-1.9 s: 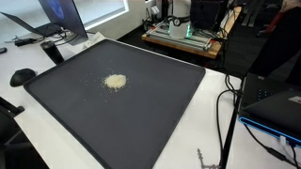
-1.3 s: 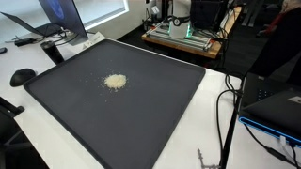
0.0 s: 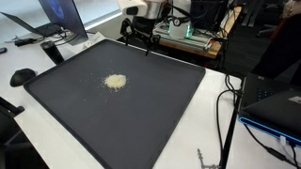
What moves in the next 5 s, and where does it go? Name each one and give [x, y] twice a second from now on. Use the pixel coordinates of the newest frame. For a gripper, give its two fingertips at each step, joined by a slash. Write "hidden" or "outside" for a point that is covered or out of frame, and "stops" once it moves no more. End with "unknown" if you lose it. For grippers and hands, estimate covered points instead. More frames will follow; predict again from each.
gripper: [128, 44]/[146, 54] [119, 59]/[136, 70] [116, 66]/[133, 76] [114, 68]/[131, 78] [99, 69]/[113, 77] [93, 69]/[102, 74] [87, 70]/[90, 72] [83, 69]/[86, 68] [90, 66]/[96, 64] [95, 59]/[98, 57] [104, 52]/[101, 53]

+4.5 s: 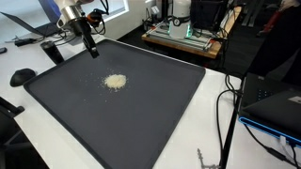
gripper: [96, 58]/[98, 57] [105, 52]/[102, 53] [115, 54]/[110, 55] [122, 57]/[122, 61] [118, 54]/[123, 59] [116, 55]/[124, 58] [115, 58]/[126, 61] [113, 58]/[125, 62] [113, 59]/[127, 63] [121, 62]/[135, 65] [113, 62]/[128, 67]

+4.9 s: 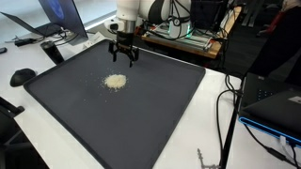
gripper: [114, 62]/[129, 67] [117, 60]/[135, 67] [120, 59]/[138, 66] [107, 60]/[123, 65] [102, 67]/[116, 70] [106, 71]/[118, 74] [109, 75]/[122, 78] [111, 78]/[120, 80] [112, 79]/[118, 80] [115, 80]/[116, 80] [115, 80]/[116, 80]

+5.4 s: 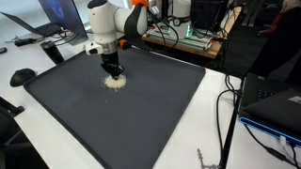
gripper: [115, 80]/[116, 80] [112, 78]/[120, 81] [109, 74]/[124, 79] [109, 71]/[124, 78] [113, 70]/[127, 80] [111, 72]/[123, 84] [106, 72]/[119, 84] [97, 71]/[110, 79] [94, 68]/[106, 74] [97, 70]/[106, 75] [97, 73]/[105, 77]

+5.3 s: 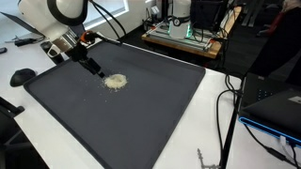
gripper: [95, 74]/[103, 76] [95, 72]/[103, 73] [99, 65]/[106, 64] [103, 61]/[108, 58] [110, 63]/[116, 60] [116, 63]/[124, 65] [119, 58]/[126, 64] [124, 55]/[126, 61] [121, 55]/[124, 61] [115, 54]/[121, 59] [105, 49]/[115, 53]

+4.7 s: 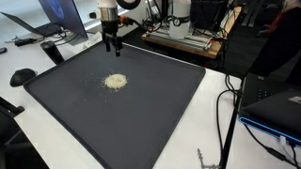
gripper: [109, 52]/[118, 56] [108, 51]/[119, 55] [115, 54]/[127, 60] [118, 60]/[131, 67] [117, 61]/[132, 69] [109, 62]/[124, 69] [104, 66]/[120, 68] [107, 76]/[123, 76] [108, 81]/[125, 80] [110, 83]/[123, 82] [112, 84]/[117, 83]

